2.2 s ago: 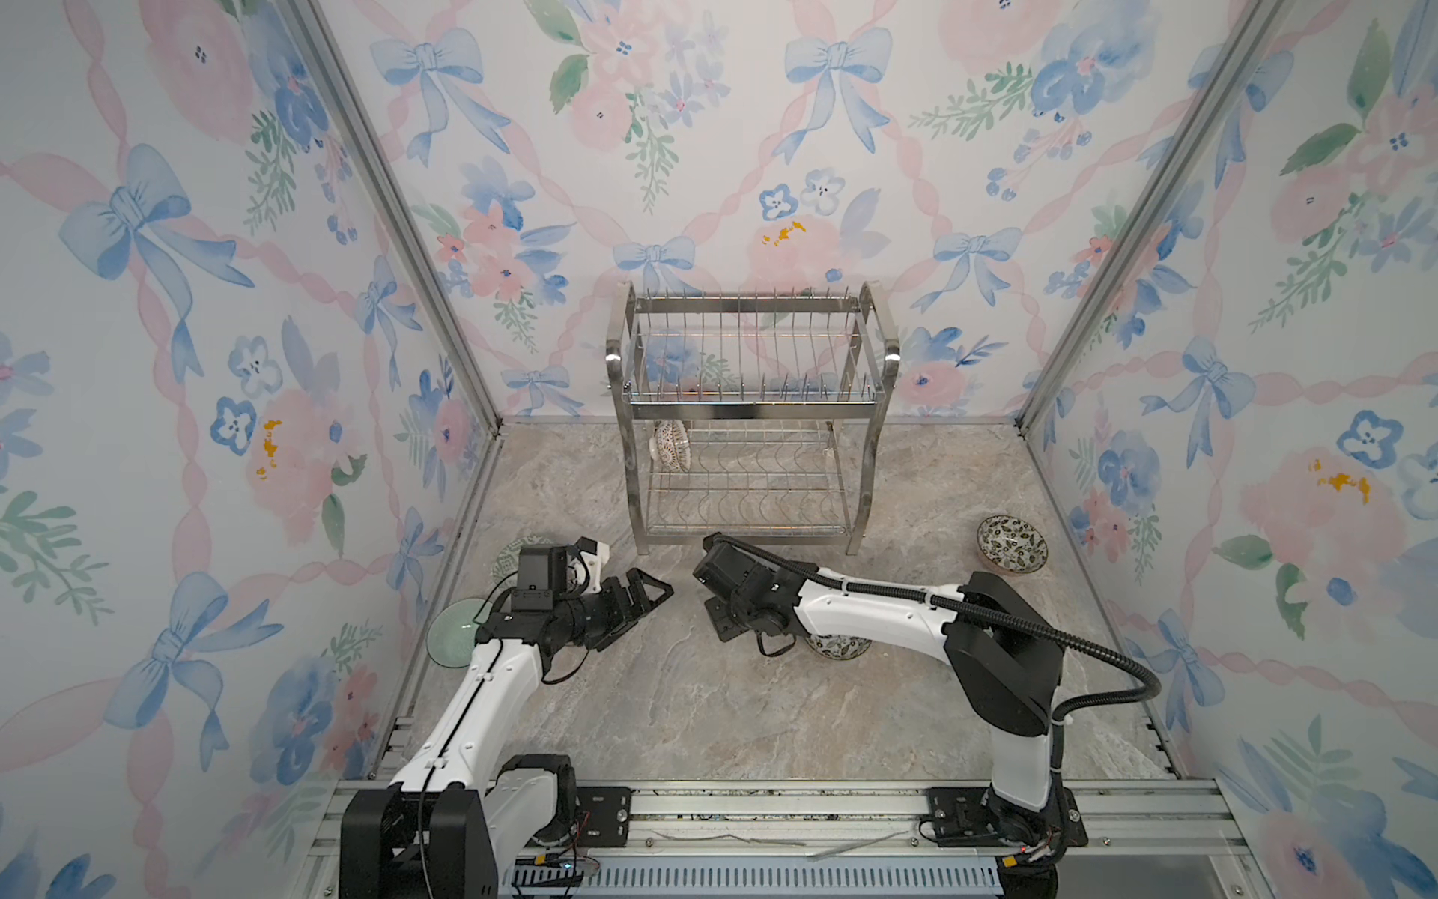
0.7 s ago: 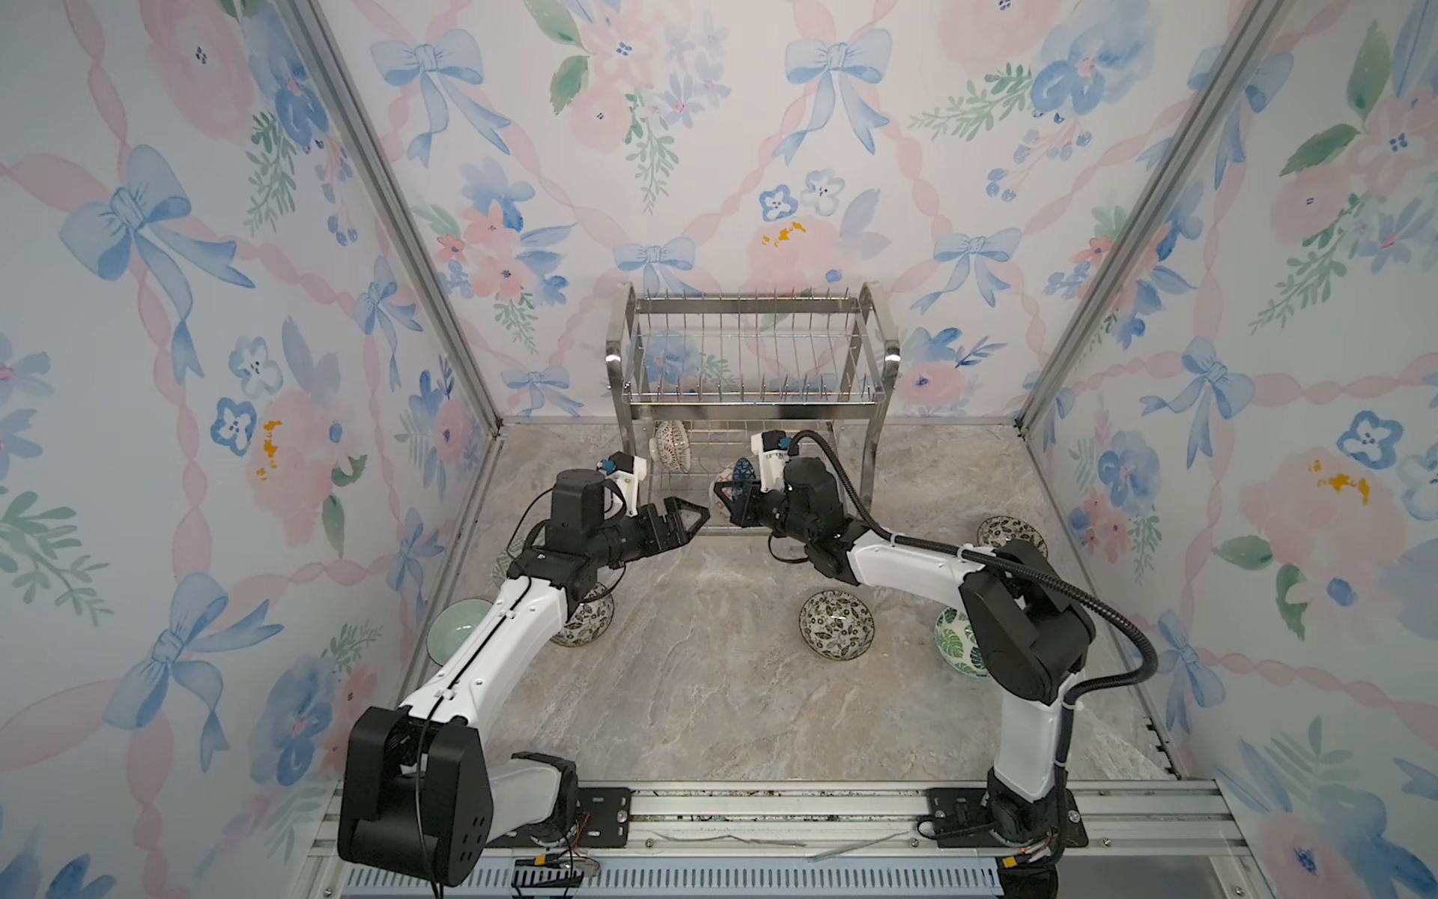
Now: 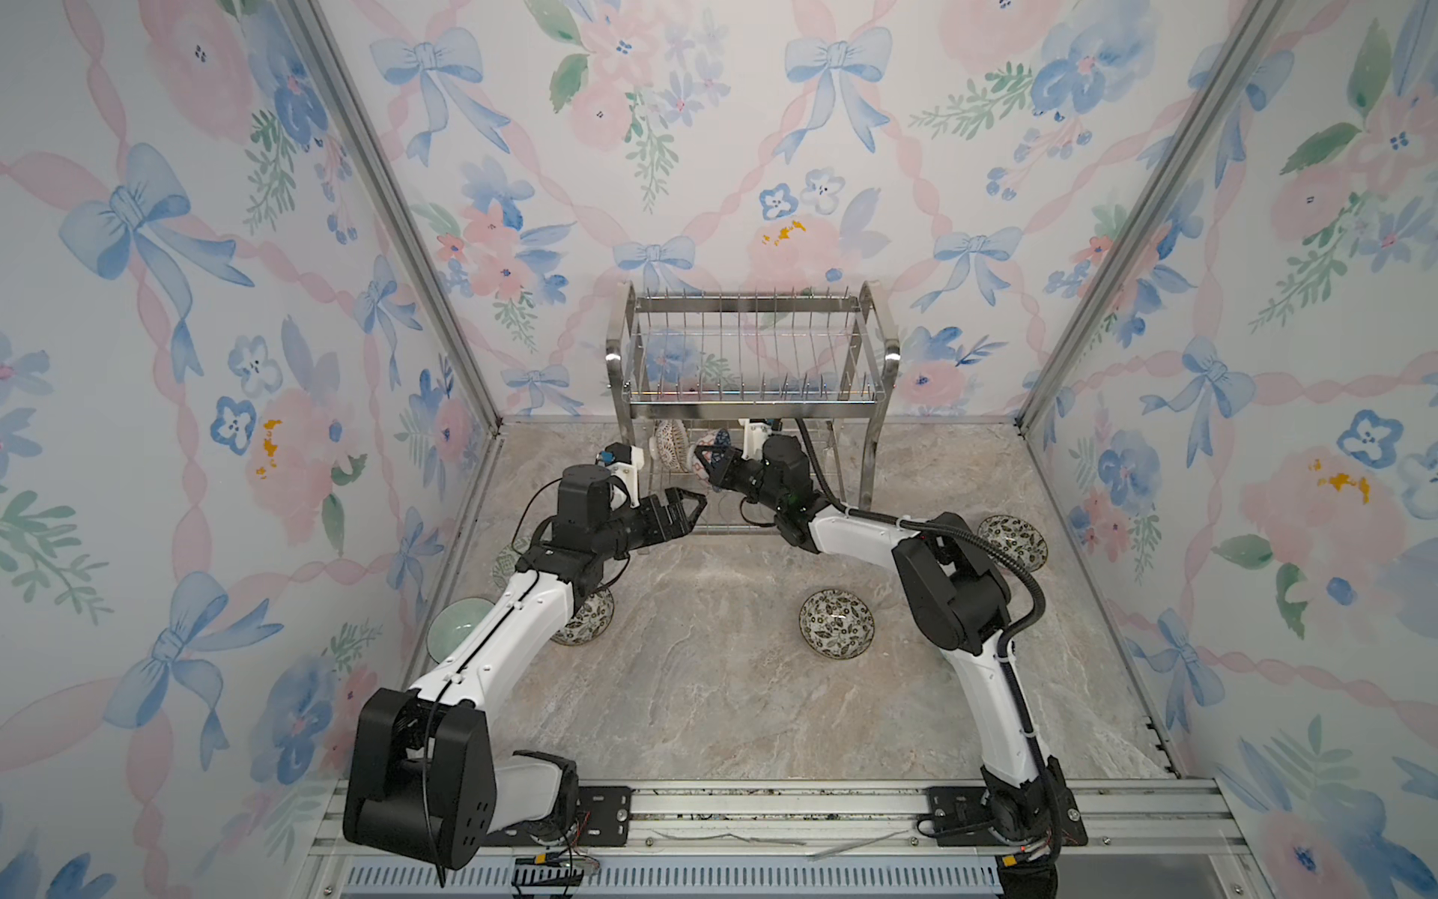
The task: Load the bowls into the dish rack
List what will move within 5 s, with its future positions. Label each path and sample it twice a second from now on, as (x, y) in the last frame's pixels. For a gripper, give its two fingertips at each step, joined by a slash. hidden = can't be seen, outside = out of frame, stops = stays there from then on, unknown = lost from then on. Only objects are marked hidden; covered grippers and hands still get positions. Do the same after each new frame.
robot's right gripper: (698, 448)/(700, 449) (695, 433)/(697, 434) (689, 425)/(691, 426) (684, 421)/(686, 422) (682, 418)/(684, 419) (682, 419)/(683, 420) (683, 426)/(685, 427) (686, 430)/(687, 431) stops

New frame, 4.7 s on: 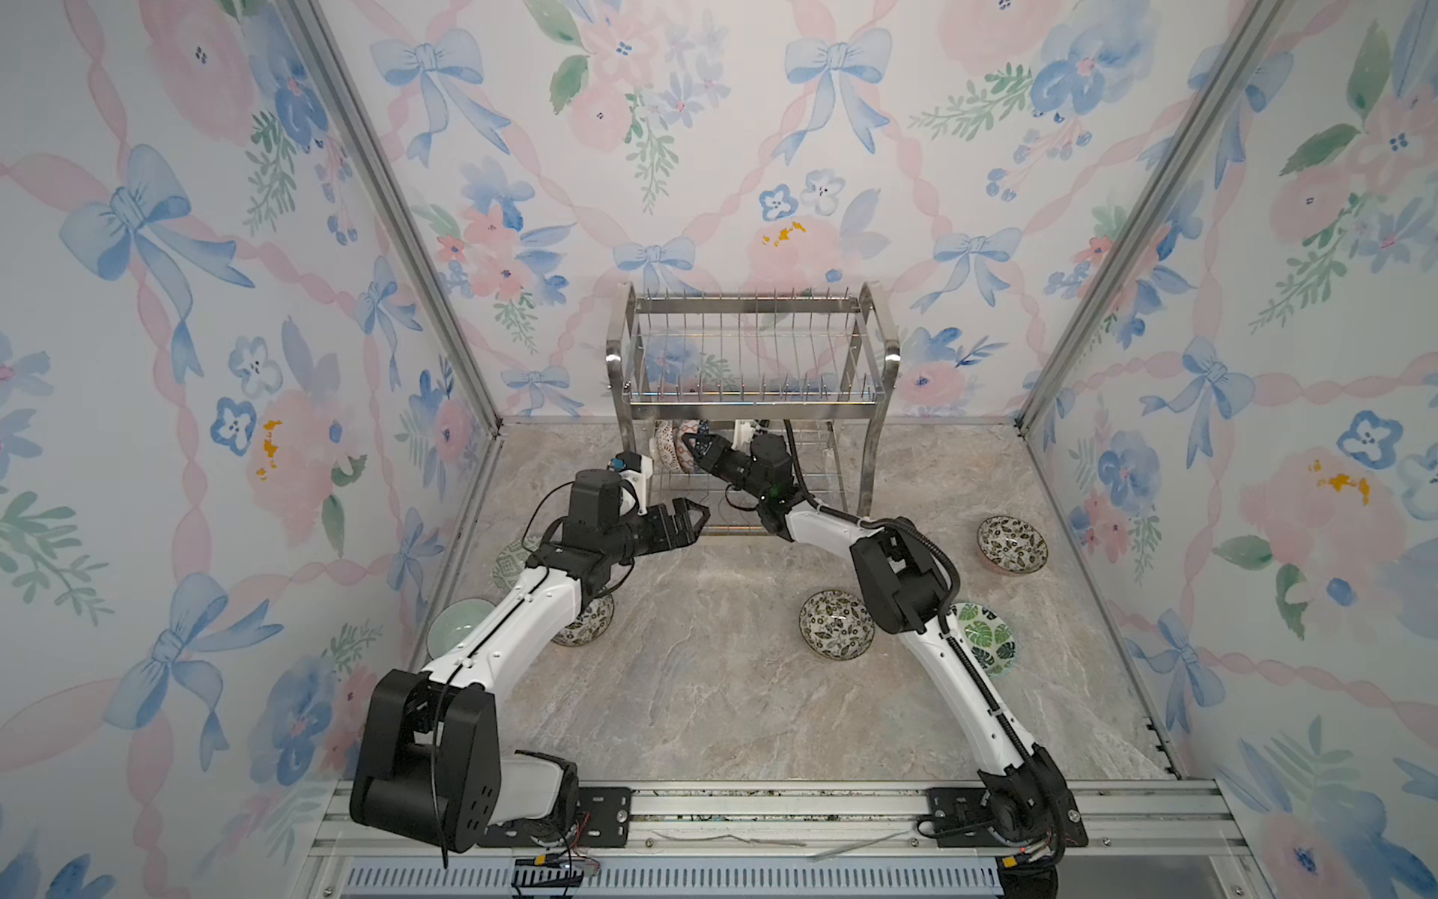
robot's left gripper: (665, 522)/(708, 512) (665, 522)/(708, 512) (662, 520)/(706, 510) (658, 517)/(701, 507) (644, 509)/(689, 499) (636, 507)/(682, 497) (642, 507)/(689, 501) (685, 517)/(735, 524) (676, 539)/(731, 547) (579, 576)/(634, 556) (586, 603)/(635, 589)
robot's right gripper: (684, 434)/(689, 438) (685, 435)/(691, 438) (690, 435)/(696, 439) (701, 442)/(707, 445) (716, 456)/(724, 460) (722, 472)/(735, 474) (728, 498)/(751, 495) (759, 515)/(791, 506) (779, 533)/(826, 518) (763, 565)/(810, 540) (758, 579)/(804, 552)

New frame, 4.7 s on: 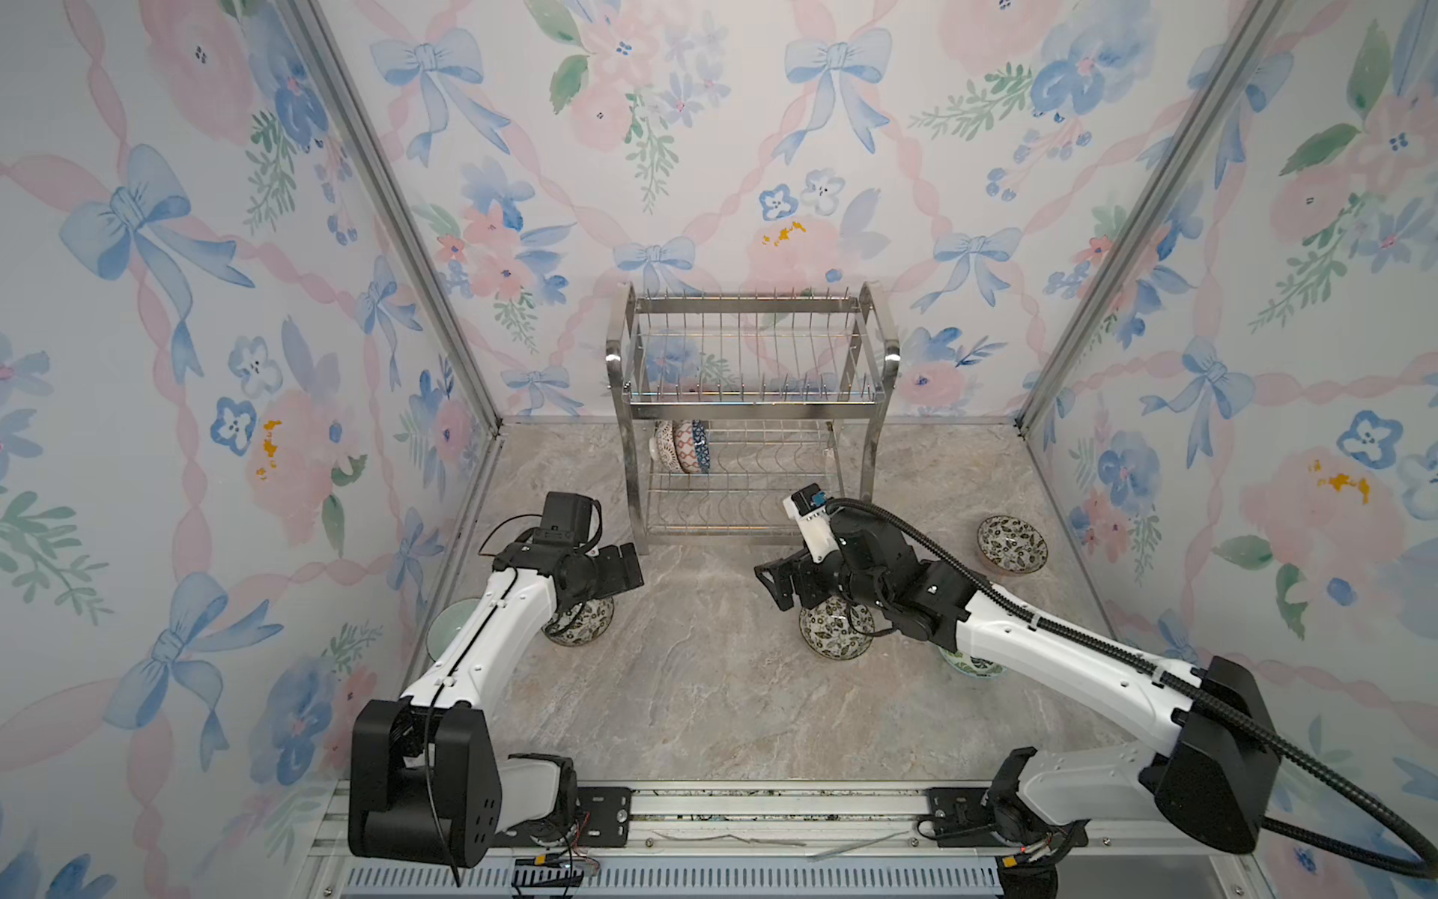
pink bowl with dark floral interior: (580, 614) (580, 614) (591, 613) (647, 609) (716, 603) (732, 602) (737, 602) (737, 602) (737, 602) hidden hidden
robot's left gripper: (587, 591)/(640, 572) (595, 612)/(636, 602) (609, 615)/(626, 612) (657, 613)/(662, 613) (753, 616)/(757, 617) (764, 619)/(776, 624) (741, 599)/(795, 620) (688, 546)/(748, 556) (597, 586)/(656, 572) (598, 605)/(649, 582) (603, 617)/(642, 585)
robot's right gripper: (756, 572)/(802, 545) (759, 581)/(805, 554) (760, 584)/(805, 557) (772, 577)/(818, 552) (851, 545)/(903, 539) (869, 545)/(923, 544) (895, 537)/(948, 548) (863, 552)/(915, 556) (759, 577)/(813, 554) (693, 607)/(743, 573) (681, 623)/(731, 596)

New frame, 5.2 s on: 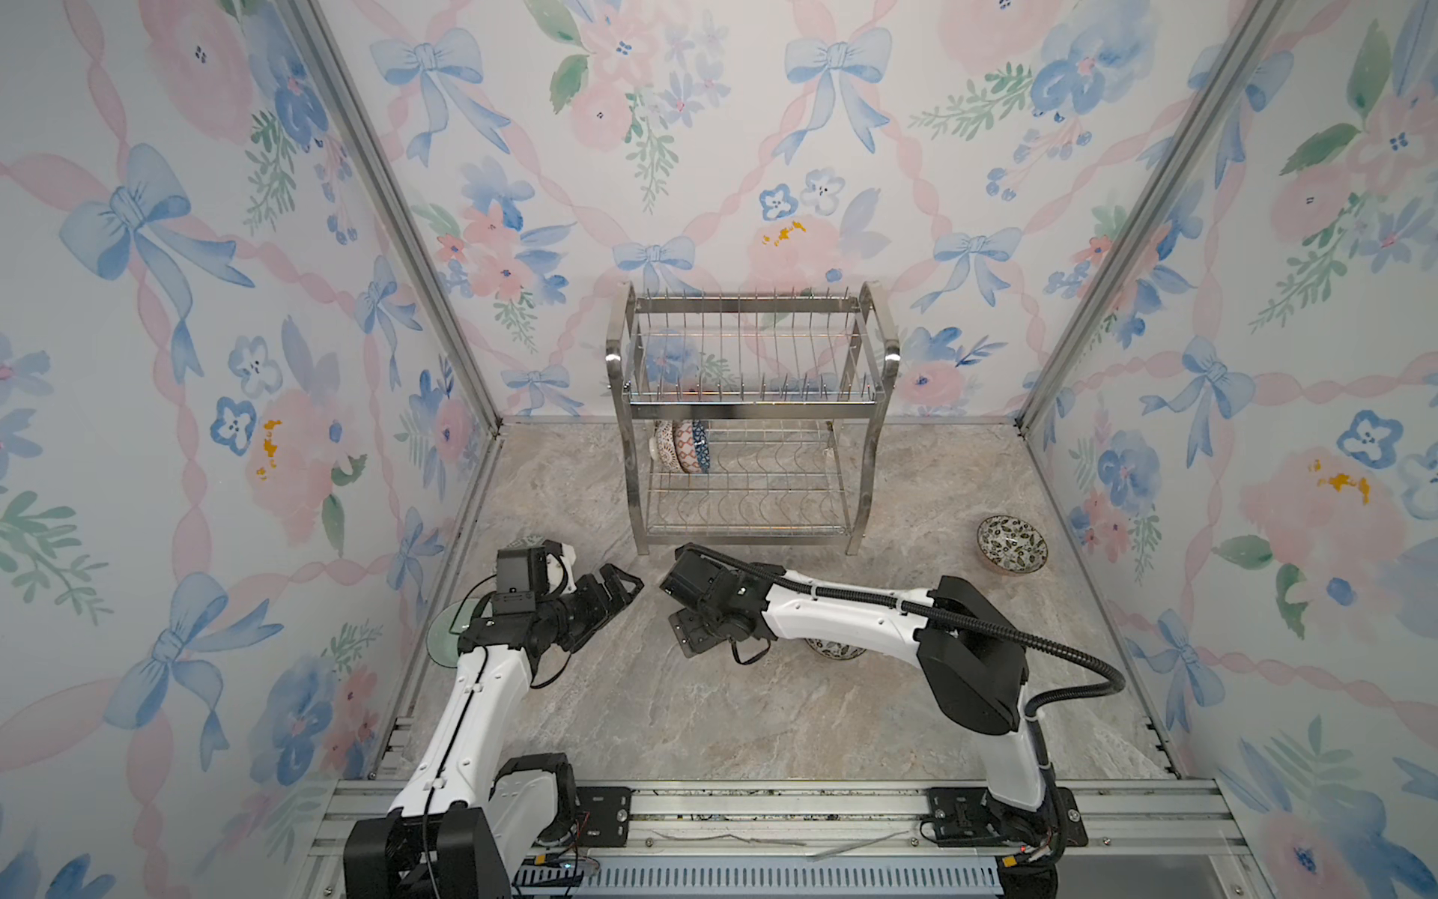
pink bowl with dark floral interior: hidden hidden hidden hidden hidden hidden (754, 488) (750, 470) (738, 454) (725, 446) (717, 443)
robot's left gripper: (605, 618)/(641, 584) (608, 619)/(643, 584) (608, 619)/(642, 584) (608, 619)/(643, 585) (623, 608)/(662, 581) (639, 588)/(676, 569) (679, 550)/(723, 552) (681, 529)/(733, 537) (675, 509)/(729, 515) stops
robot's right gripper: (684, 631)/(726, 608) (699, 626)/(723, 614) (706, 607)/(711, 605) (708, 611)/(713, 609) (704, 585)/(708, 582) (730, 517)/(734, 516) (726, 492)/(730, 491) (722, 475)/(726, 475) (717, 447)/(720, 447) (707, 435)/(709, 435) (708, 427)/(710, 428)

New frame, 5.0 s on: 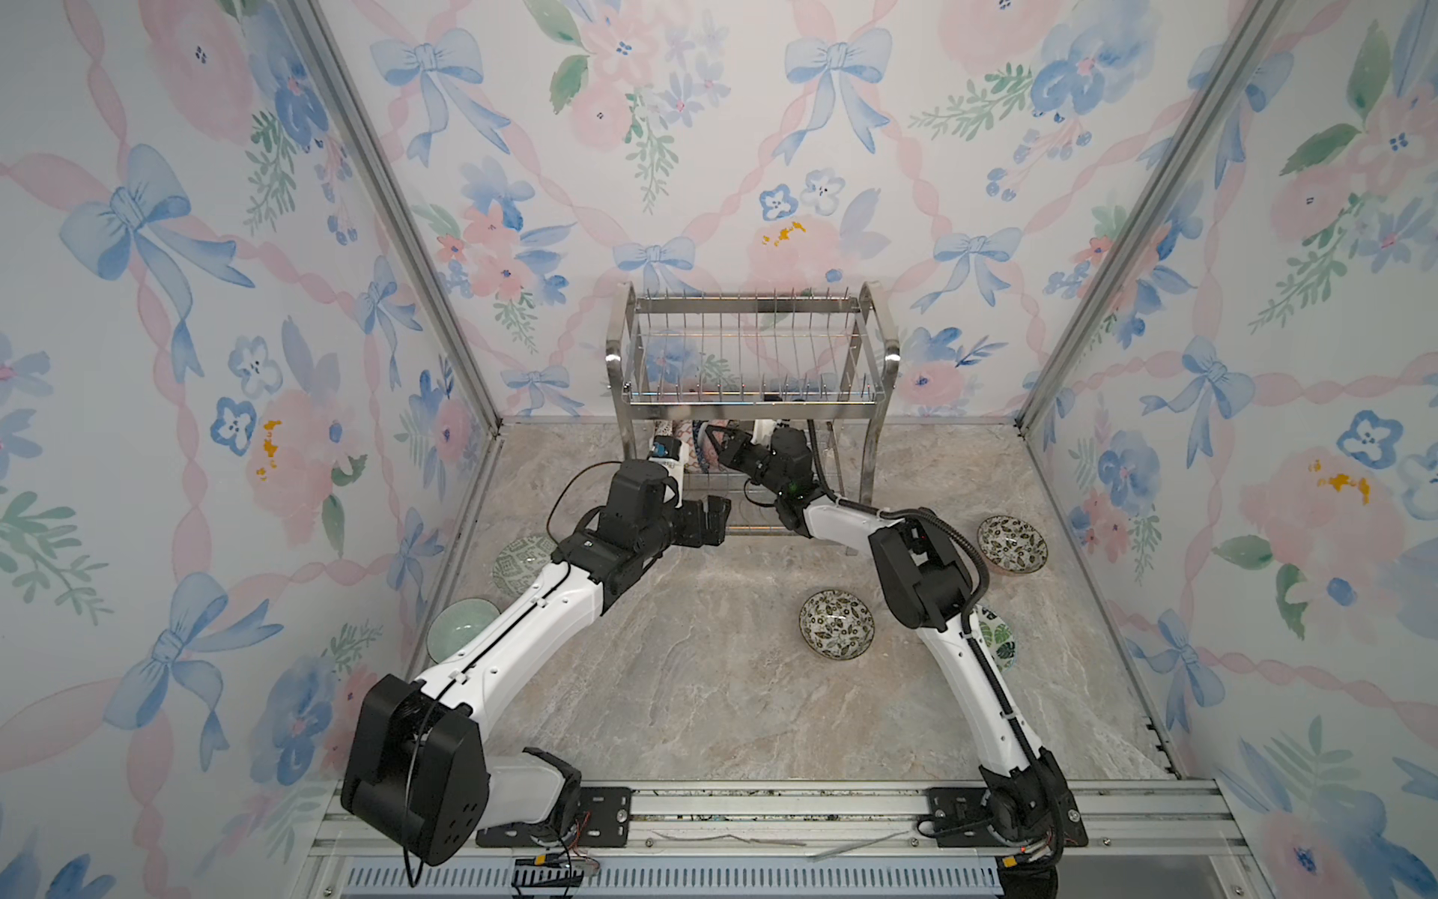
robot's right gripper: (708, 427)/(710, 428) (702, 423)/(704, 423) (703, 422)/(704, 423) (703, 425)/(705, 426) (703, 429)/(704, 429) (702, 433)/(704, 433) (702, 437)/(706, 437) (700, 440)/(706, 441) (701, 443)/(709, 444) (706, 448)/(715, 449) (716, 452)/(728, 453)

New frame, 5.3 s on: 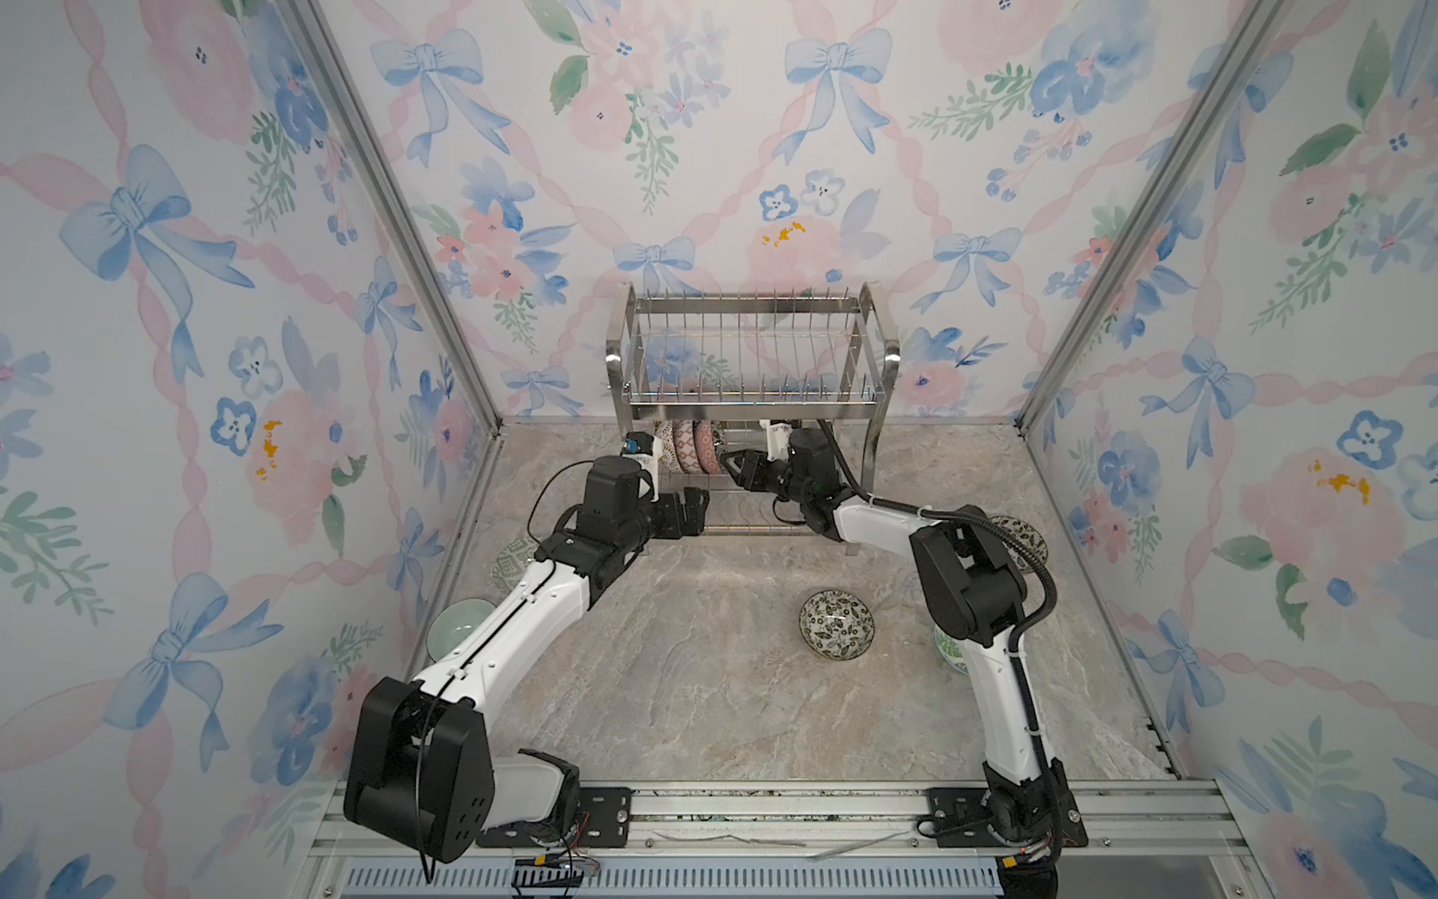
robot's left gripper: (655, 495)/(708, 496) (653, 495)/(706, 495) (654, 495)/(707, 495) (647, 513)/(702, 513) (633, 522)/(688, 519) (564, 553)/(619, 530) (534, 563)/(586, 535) (539, 569)/(583, 553) (545, 574)/(570, 567) (546, 571)/(551, 570) (558, 568)/(562, 567)
robot's right gripper: (721, 456)/(736, 457) (723, 465)/(742, 463) (717, 486)/(751, 474) (737, 506)/(784, 484) (747, 519)/(795, 486) (756, 522)/(808, 490) (697, 560)/(745, 520) (671, 569)/(717, 531) stops

